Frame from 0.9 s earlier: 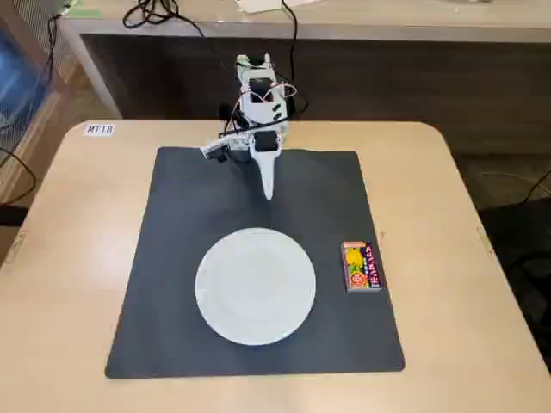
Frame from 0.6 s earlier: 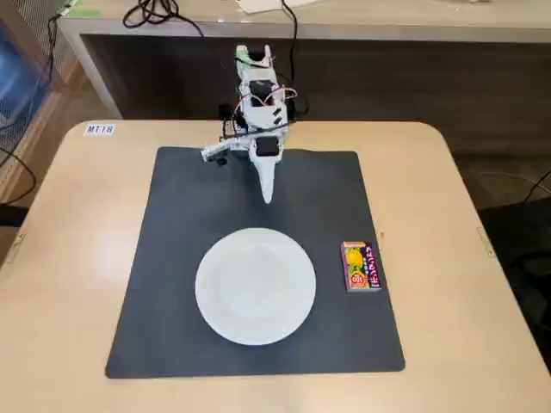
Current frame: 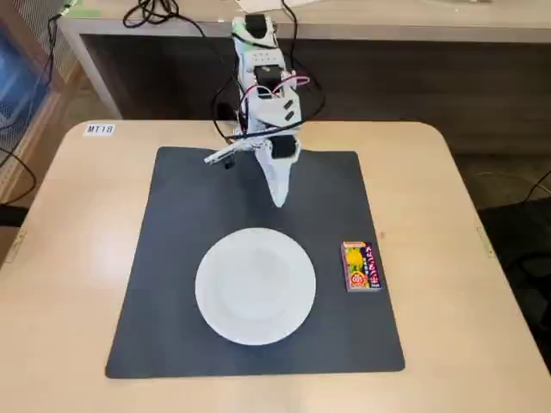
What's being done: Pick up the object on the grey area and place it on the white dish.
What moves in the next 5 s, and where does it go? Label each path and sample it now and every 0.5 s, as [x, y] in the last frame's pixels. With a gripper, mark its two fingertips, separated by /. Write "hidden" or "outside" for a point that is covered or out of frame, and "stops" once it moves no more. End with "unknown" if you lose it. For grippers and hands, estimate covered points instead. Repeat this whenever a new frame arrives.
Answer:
gripper: [289, 203]/[289, 203] [351, 240]/[351, 240] [376, 248]/[376, 248] [372, 244]/[377, 278] [351, 237]/[354, 278] [350, 246]/[353, 285] [352, 252]/[357, 289] [353, 262]/[358, 295] [349, 266]/[352, 286] [348, 265]/[351, 285] [341, 265]/[342, 285]

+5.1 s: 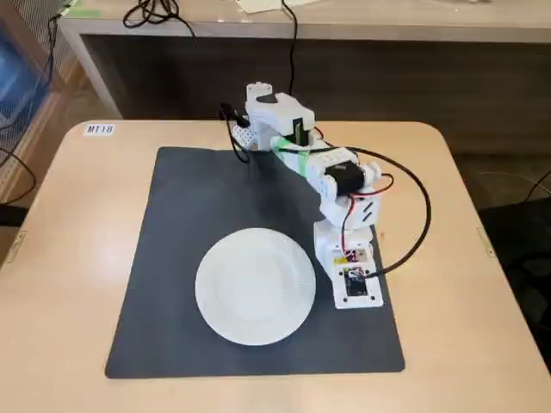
colorful candy box: [350, 274] [299, 288] [262, 285] [261, 277] stops
gripper: [342, 267]/[342, 286] [288, 279]/[277, 297] [260, 273]/[247, 288] [261, 266]/[246, 283] [256, 263]/[216, 304] [262, 153]/[240, 152] outside [278, 77]/[278, 77] [271, 184]/[271, 184] [269, 196]/[269, 196] [269, 196]/[267, 196]

